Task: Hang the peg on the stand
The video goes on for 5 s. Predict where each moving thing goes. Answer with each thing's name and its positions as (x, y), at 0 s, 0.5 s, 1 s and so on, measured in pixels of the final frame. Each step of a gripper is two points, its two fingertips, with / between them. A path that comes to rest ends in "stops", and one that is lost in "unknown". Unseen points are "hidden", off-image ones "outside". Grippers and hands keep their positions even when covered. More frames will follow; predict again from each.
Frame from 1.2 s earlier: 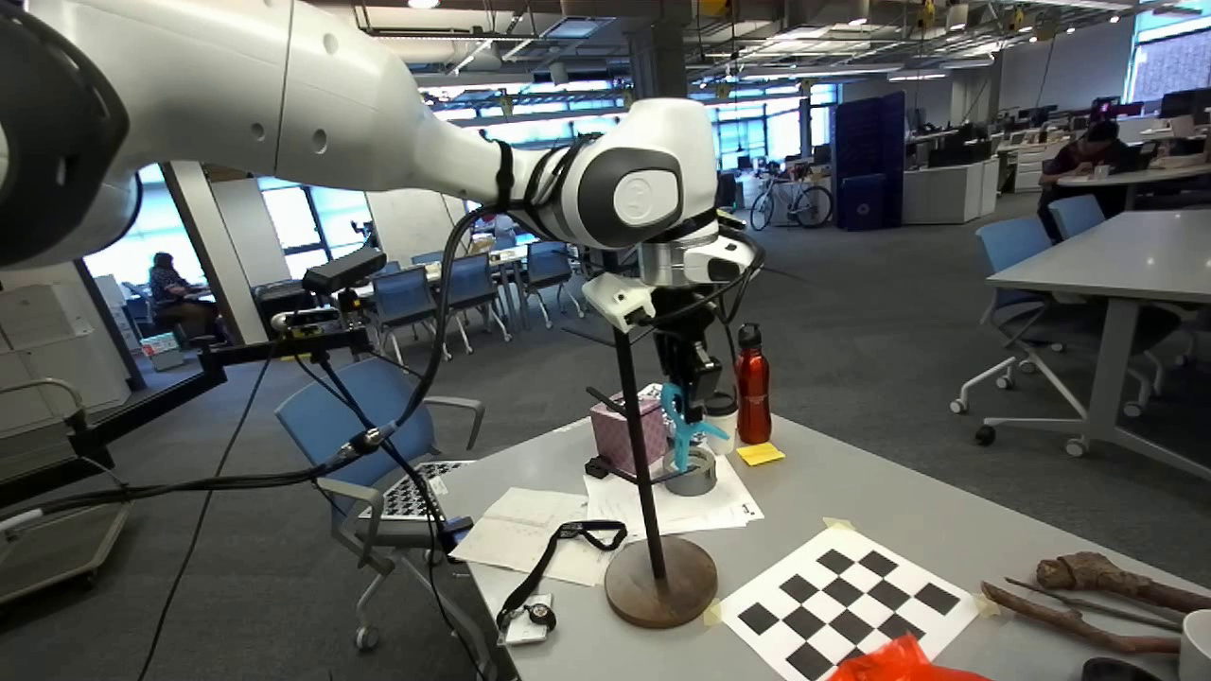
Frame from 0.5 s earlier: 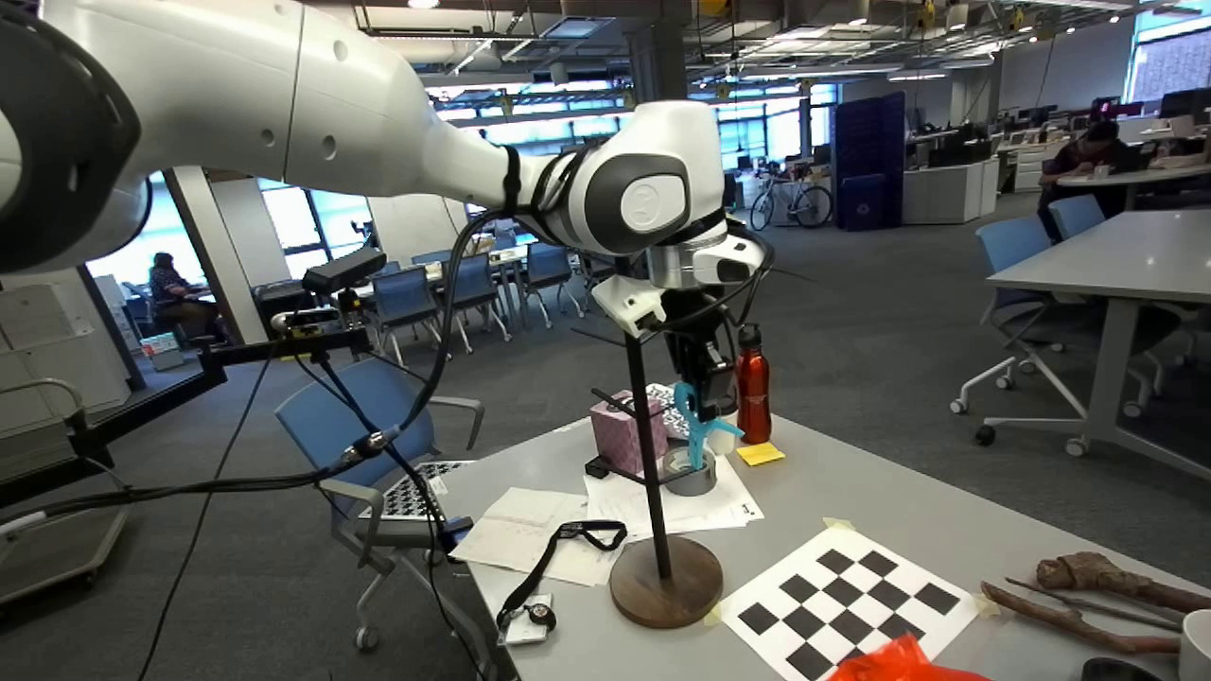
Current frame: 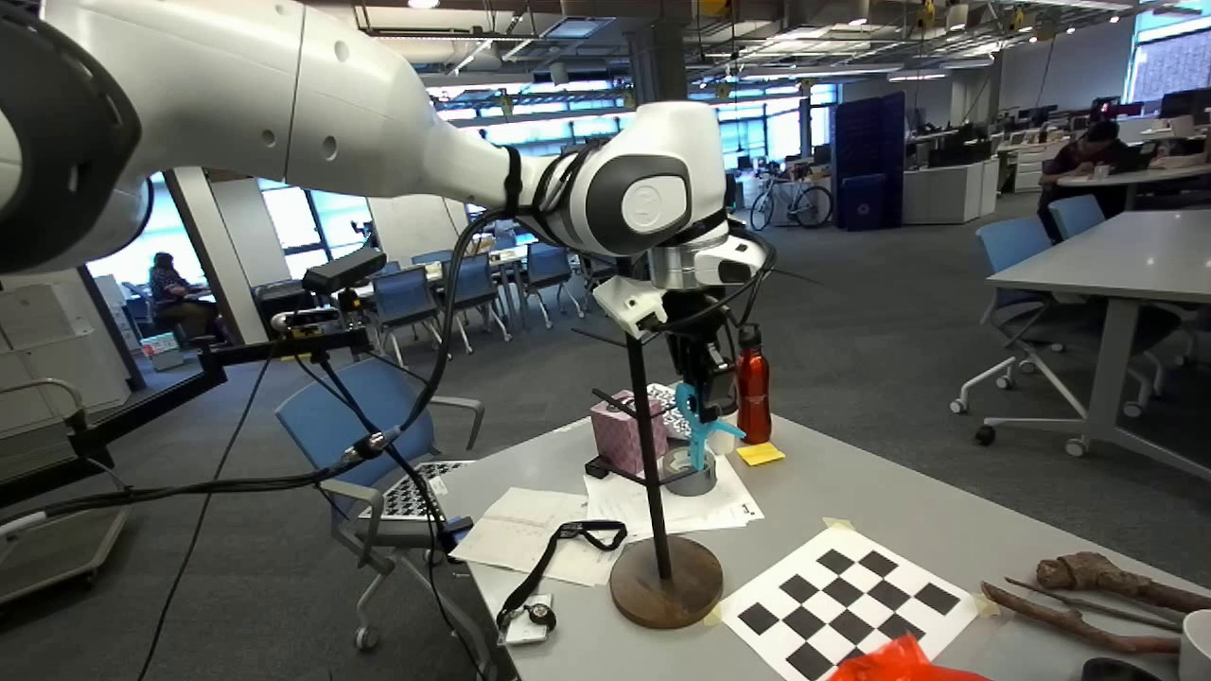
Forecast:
blue plastic peg: (700, 426) (684, 437) (688, 440) (689, 441) stops
gripper: (710, 421)/(701, 412) (709, 425)/(693, 409) (711, 426)/(683, 395) (710, 425)/(682, 395) (729, 424)/(699, 394) (747, 419)/(714, 389) (756, 417)/(719, 388) (766, 418)/(723, 391) (787, 418)/(739, 392) (820, 429)/(766, 402) (856, 435)/(797, 406)

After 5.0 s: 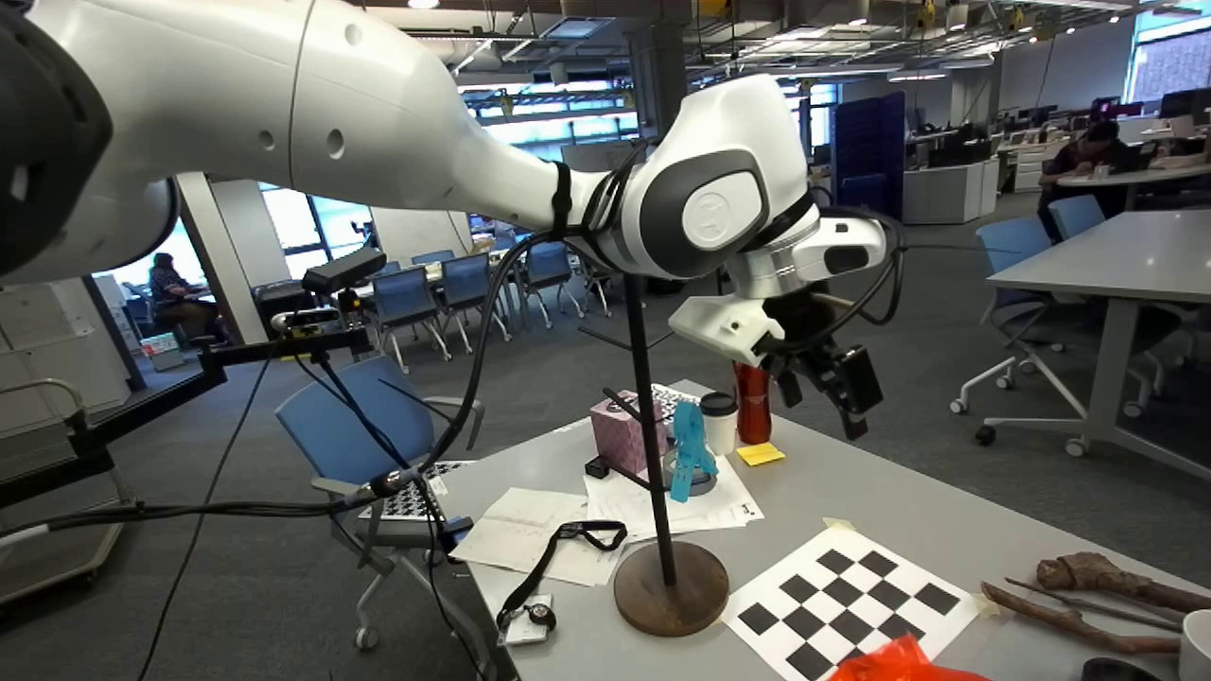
gripper: (856, 435)/(797, 406) (850, 431)/(790, 400) (794, 443)/(743, 407) (746, 433)/(699, 399) (721, 419)/(675, 386) (698, 407)/(653, 376) (669, 406)/(627, 376) stops

